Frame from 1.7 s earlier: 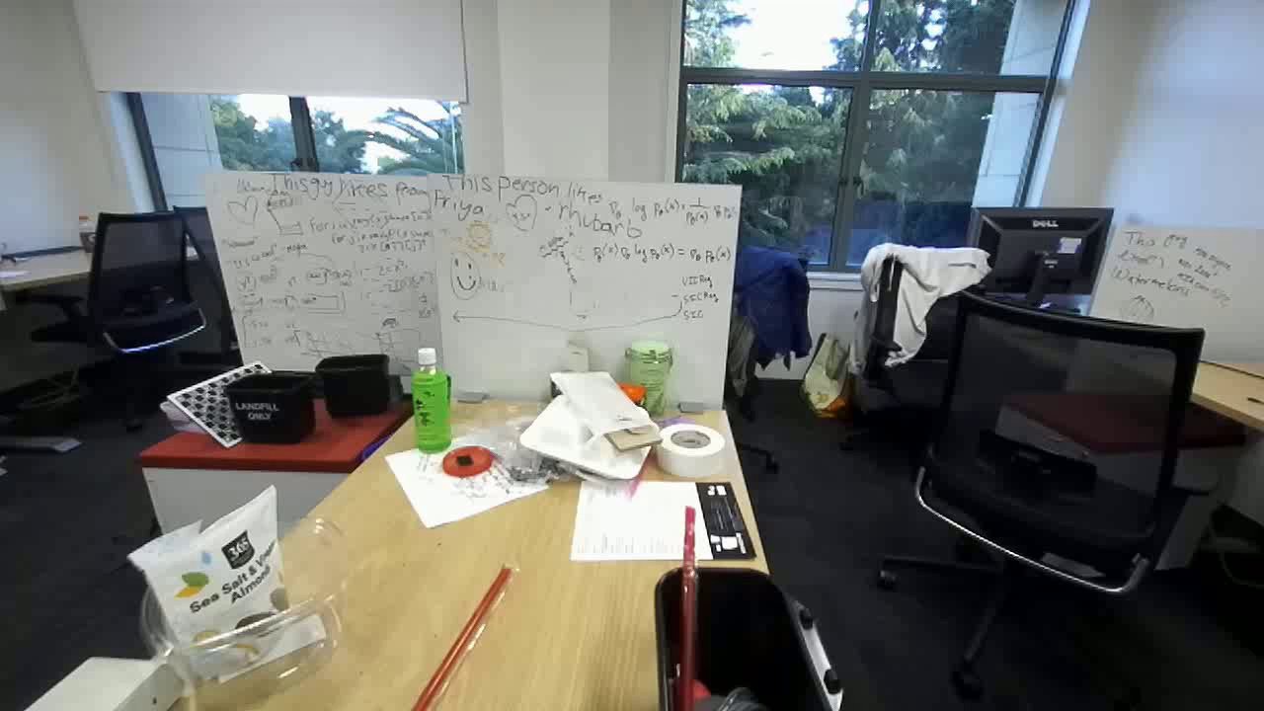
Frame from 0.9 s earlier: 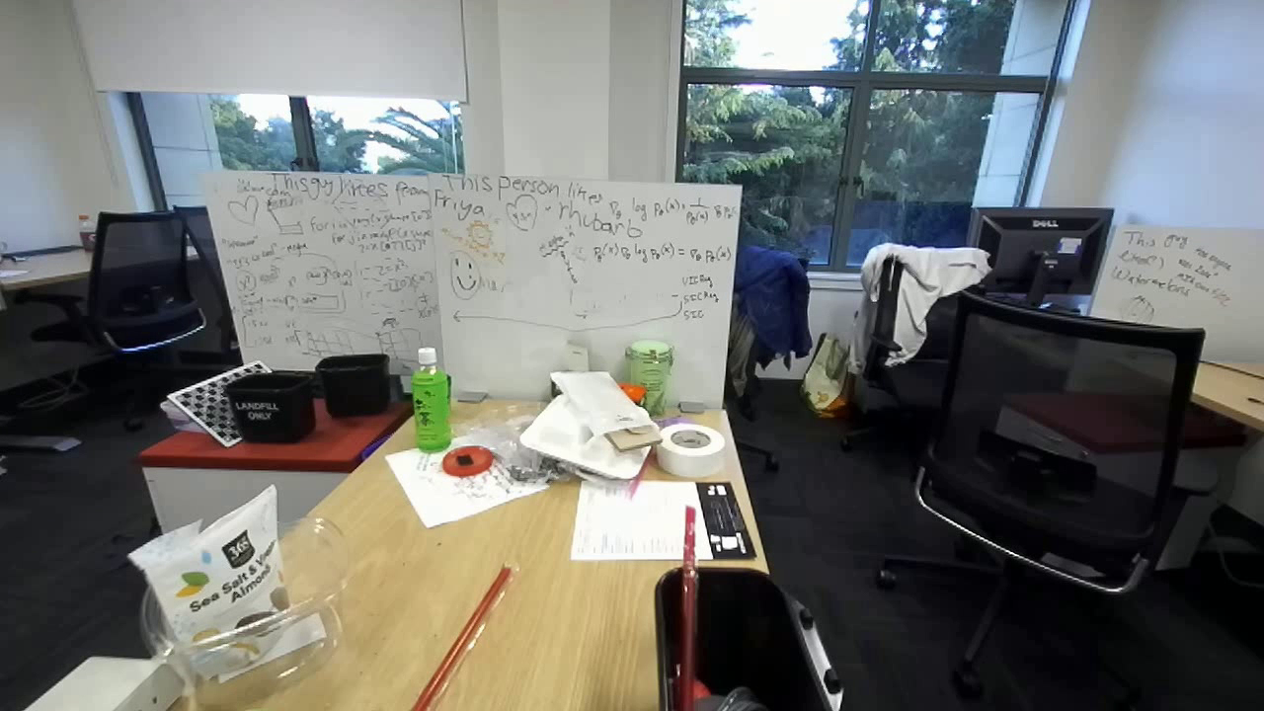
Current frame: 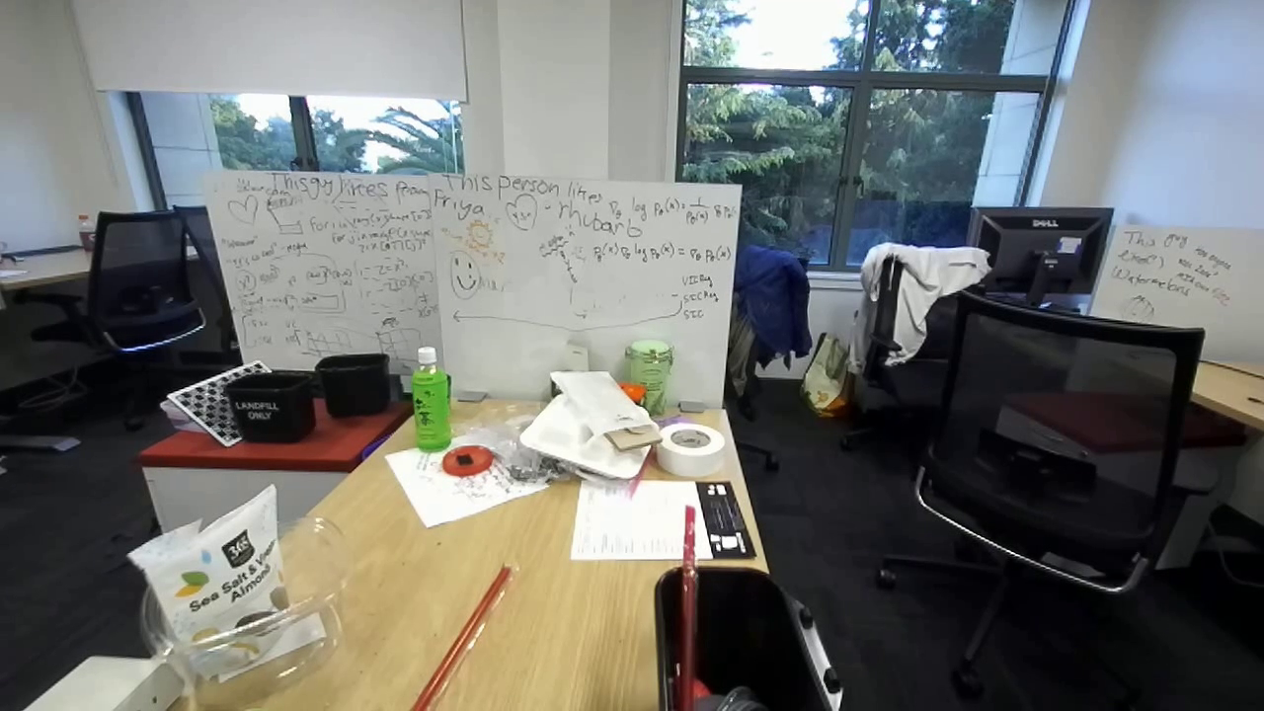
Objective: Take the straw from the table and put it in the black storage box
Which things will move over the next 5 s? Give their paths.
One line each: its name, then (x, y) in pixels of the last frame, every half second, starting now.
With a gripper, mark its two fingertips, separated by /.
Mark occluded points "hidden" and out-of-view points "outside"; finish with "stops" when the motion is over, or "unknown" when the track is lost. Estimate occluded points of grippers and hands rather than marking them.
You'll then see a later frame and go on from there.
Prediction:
gripper: outside outside outside outside (72, 495)/(30, 485) (232, 526)/(154, 513) (328, 518)/(242, 511) (327, 517)/(241, 510) (334, 527)/(248, 520) (382, 580)/(294, 575) (419, 608)/(339, 603)

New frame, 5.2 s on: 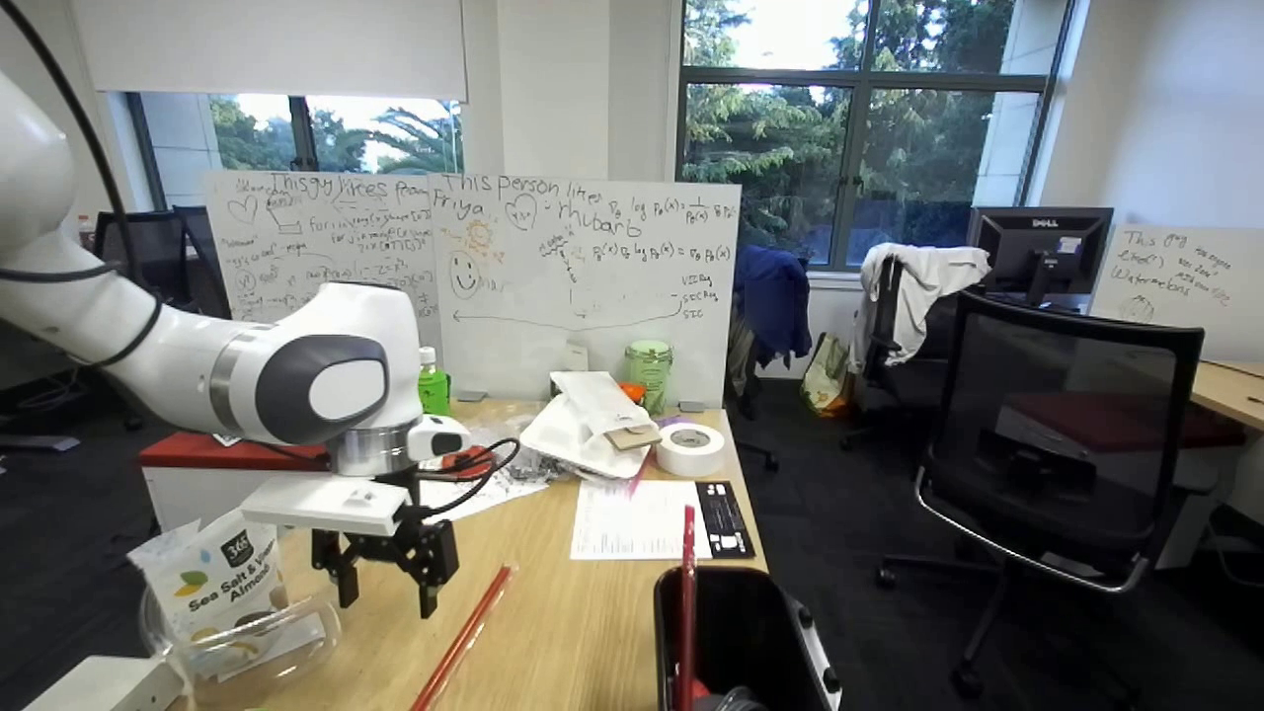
red wrapped straw: (464, 640) (464, 640) (464, 640) (464, 640) (464, 640) (464, 640) (464, 640) (460, 640) (474, 624) (504, 567) (533, 508)
gripper: (429, 611)/(355, 604) (456, 614)/(392, 604) (487, 615)/(426, 605) (489, 615)/(428, 605) (488, 624)/(426, 614) (494, 647)/(432, 637) (481, 643)/(442, 637) (462, 640)/(456, 639) (479, 627)/(478, 627) (513, 560)/(512, 560) (540, 502)/(539, 502)

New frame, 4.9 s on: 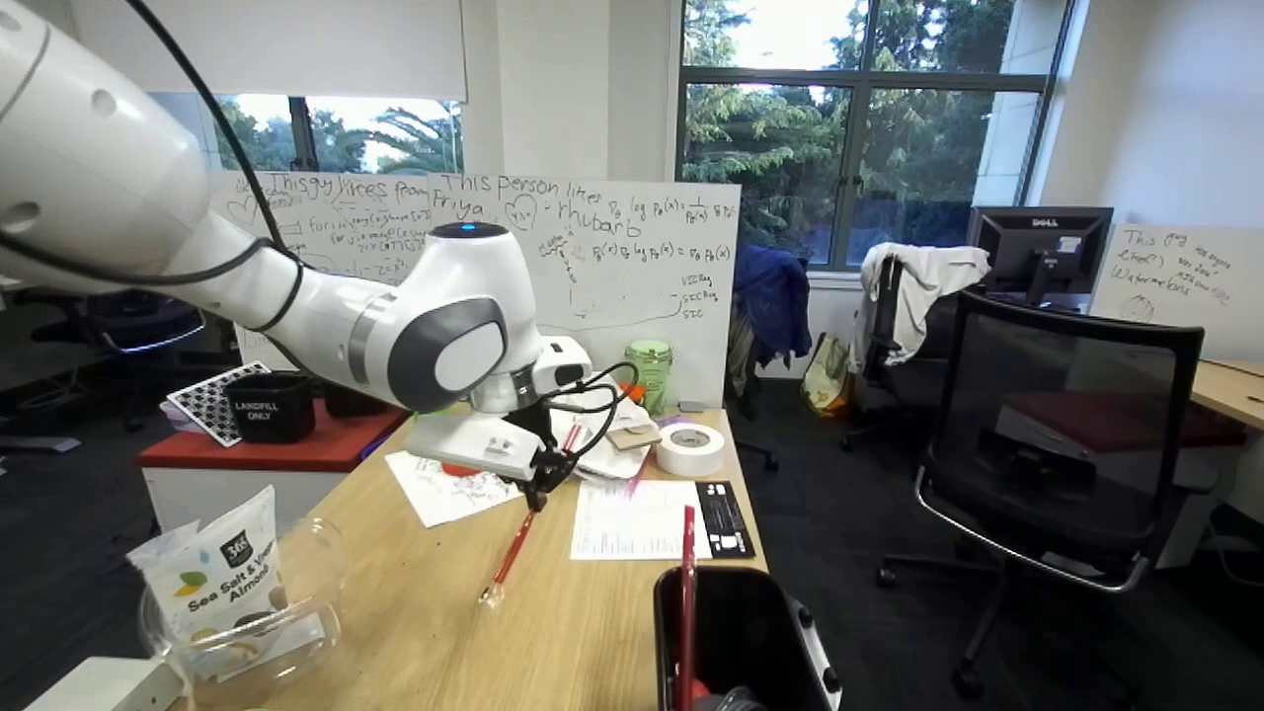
red wrapped straw: (533, 511) (531, 482) (549, 470) (577, 498) (581, 487) (614, 424) (714, 389) (763, 459) (804, 523) (794, 548) (781, 597)
gripper: (540, 508)/(539, 508) (538, 472)/(536, 472) (557, 464)/(556, 464) (580, 494)/(578, 493) (583, 494)/(582, 493) (607, 422)/(606, 421) (721, 393)/(719, 393) (788, 496)/(787, 496) (808, 532)/(806, 532) (789, 563)/(787, 562) (791, 568)/(761, 556)

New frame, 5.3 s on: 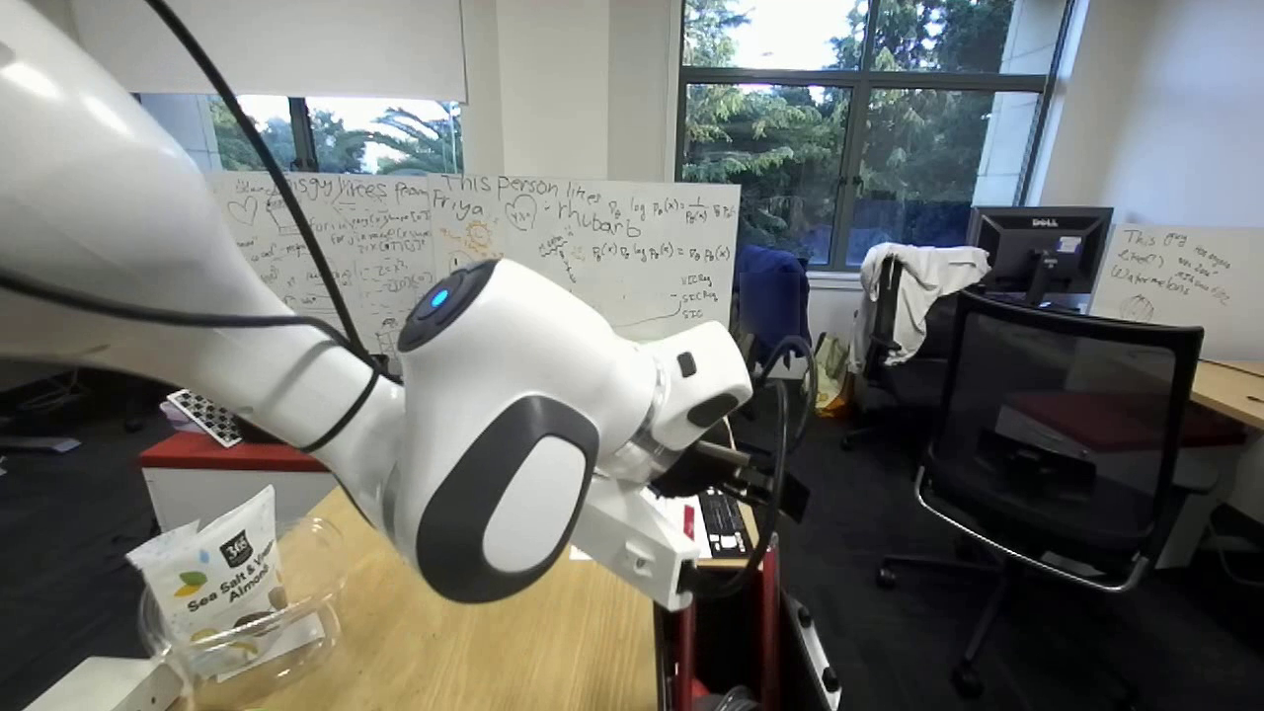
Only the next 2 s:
gripper: (795, 509)/(739, 491) (756, 461)/(681, 435) (684, 479)/(601, 461) (615, 498)/(519, 495) (603, 520)/(501, 524)

